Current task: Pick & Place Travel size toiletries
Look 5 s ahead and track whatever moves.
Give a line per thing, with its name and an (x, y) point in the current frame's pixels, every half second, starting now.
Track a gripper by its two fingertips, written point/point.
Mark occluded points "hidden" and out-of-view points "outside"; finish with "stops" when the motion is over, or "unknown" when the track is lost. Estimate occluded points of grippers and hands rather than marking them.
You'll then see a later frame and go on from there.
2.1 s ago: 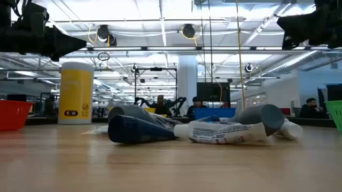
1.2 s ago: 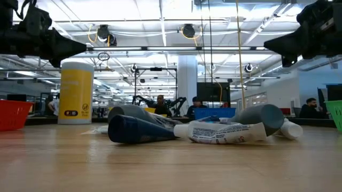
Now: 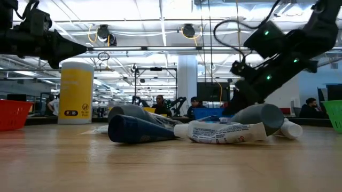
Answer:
small white tube: (226, 122) (217, 107) hidden hidden hidden hidden hidden hidden hidden hidden hidden
black disc in plastic wrap: (167, 124) (167, 124) (167, 124) (167, 124) (167, 124) (167, 124) (167, 124) (167, 124) (162, 82) (144, 93) hidden
robot's left gripper: (87, 49)/(87, 48) (87, 50)/(87, 50) (87, 52)/(87, 51) (87, 53)/(87, 52) (90, 58)/(90, 58) (133, 84)/(131, 84) (170, 109)/(159, 118) (166, 120)/(166, 120) (161, 65)/(161, 65) (143, 81)/(143, 81) (140, 88)/(140, 88)
robot's right gripper: (223, 114)/(228, 113) (226, 112)/(226, 112) (213, 100)/(214, 100) (216, 105)/(218, 104) (217, 84)/(218, 86) (223, 84)/(225, 85) (225, 85)/(226, 86) (226, 86)/(227, 88) (228, 89)/(228, 90) (229, 89)/(229, 90) (226, 79)/(226, 81)

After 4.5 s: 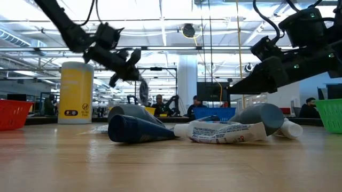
white tube with white cap: (286, 129) (286, 129) (286, 129) (286, 129) (286, 129) (277, 107) (266, 81) (223, 84) (213, 102) hidden hidden
gray bottle: (256, 120) (256, 120) (256, 120) (256, 120) (256, 120) (244, 119) (228, 118) stops
robot's left gripper: (143, 81)/(143, 81) (140, 88)/(140, 88) (130, 99)/(134, 95) (142, 68)/(146, 61) (159, 71)/(160, 66) (145, 67)/(148, 63) (141, 65)/(144, 63) (144, 60)/(148, 57) (143, 61)/(147, 58) (143, 59)/(146, 56) (150, 60)/(153, 57)
robot's right gripper: (229, 89)/(229, 90) (226, 79)/(226, 81) (228, 83)/(228, 85) (248, 89)/(236, 92) (304, 120)/(269, 122) (283, 131)/(269, 131) (263, 84)/(262, 85) (218, 86)/(219, 86) (213, 104)/(214, 103) (218, 78)/(214, 81) (246, 87)/(222, 94)

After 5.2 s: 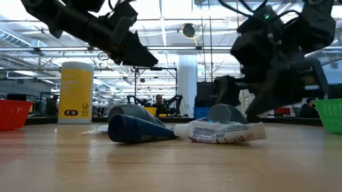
gray bottle: (228, 118) (226, 111) (306, 61) hidden hidden hidden hidden hidden hidden hidden hidden
robot's left gripper: (155, 66)/(158, 63) (158, 72)/(161, 70) (159, 70)/(162, 68) (160, 68)/(163, 66) (160, 69)/(162, 66) (161, 67)/(163, 64) (161, 66)/(163, 63) (159, 43)/(158, 37) (181, 74)/(188, 68) (195, 114)/(208, 111) (197, 125)/(205, 125)
robot's right gripper: (246, 114)/(216, 113) (236, 126)/(219, 125) (334, 42)/(324, 61) outside outside (309, 89)/(316, 97) (268, 95)/(271, 97) (213, 76)/(215, 79) (233, 81)/(235, 86) (235, 78)/(235, 82) (236, 76)/(235, 81)

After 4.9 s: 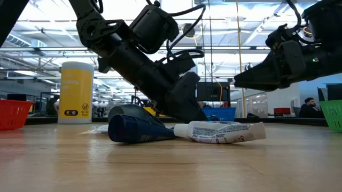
small dark blue tube: (203, 122) (178, 107) hidden hidden hidden hidden hidden hidden hidden hidden hidden
robot's left gripper: (197, 123)/(206, 124) (191, 118)/(194, 119) (87, 67)/(89, 65) outside outside (9, 74)/(25, 73) (133, 75)/(140, 72) (149, 120)/(156, 126) (140, 121)/(143, 129) (145, 108)/(145, 108) (151, 73)/(151, 73)
robot's right gripper: (236, 78)/(236, 83) (236, 73)/(236, 78) (237, 75)/(236, 79) (237, 75)/(236, 80) (237, 75)/(236, 80) (238, 74)/(236, 79) (239, 73)/(236, 78) (238, 76)/(236, 81) (238, 76)/(236, 81) (238, 74)/(236, 80) (238, 72)/(236, 78)

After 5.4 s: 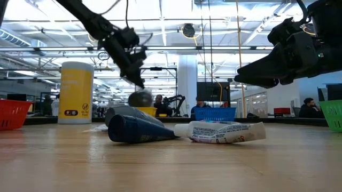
brown disc in plastic wrap: hidden hidden hidden hidden hidden hidden (210, 108) (214, 98) (218, 88) (217, 90) (146, 75)
robot's left gripper: (144, 89)/(144, 89) (140, 101)/(141, 101) (141, 87)/(145, 85) (173, 78)/(174, 75) (184, 91)/(186, 89) (187, 88)/(188, 88) (197, 68)/(195, 73) (201, 61)/(197, 68) (213, 73)/(215, 78) (210, 82)/(210, 83) (146, 71)/(146, 71)
robot's right gripper: (238, 72)/(236, 78) (238, 72)/(236, 78) (239, 73)/(236, 79) (225, 98)/(221, 95) (223, 121)/(215, 114) (222, 128)/(220, 126) (217, 108)/(217, 108) (228, 67)/(228, 67) (228, 67)/(228, 67) (228, 67)/(228, 68) (227, 73)/(224, 78)

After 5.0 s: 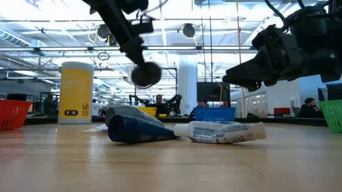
brown disc in plastic wrap: (146, 75) (144, 89) (142, 102) (144, 106) (148, 107) (150, 108) (150, 108) (150, 108) hidden hidden hidden
gray bottle with label: (133, 119) (133, 119) (133, 119) (133, 119) (133, 119) (133, 119) (133, 119) (133, 119) (117, 120) (99, 120) (93, 120)
navy tube with wide cap: (141, 130) (141, 130) (141, 130) (141, 130) (141, 130) (141, 130) (141, 130) (141, 130) (141, 130) (139, 130) (130, 130)
robot's left gripper: (146, 71)/(146, 71) (137, 92)/(137, 92) (137, 100)/(139, 100) (137, 93)/(141, 92) (142, 108)/(142, 108) (149, 83)/(150, 83) (154, 63)/(154, 62) (120, 78)/(120, 78) (103, 102)/(103, 101) (105, 103)/(105, 102) (110, 97)/(110, 96)
robot's right gripper: (227, 73)/(224, 78) (228, 75)/(225, 81) (229, 78)/(225, 83) (229, 79)/(226, 84) (229, 79)/(226, 84) (234, 64)/(227, 71) (238, 75)/(229, 84) (190, 80)/(181, 84) (150, 116)/(137, 113) (142, 123)/(130, 119) (137, 146)/(129, 140)

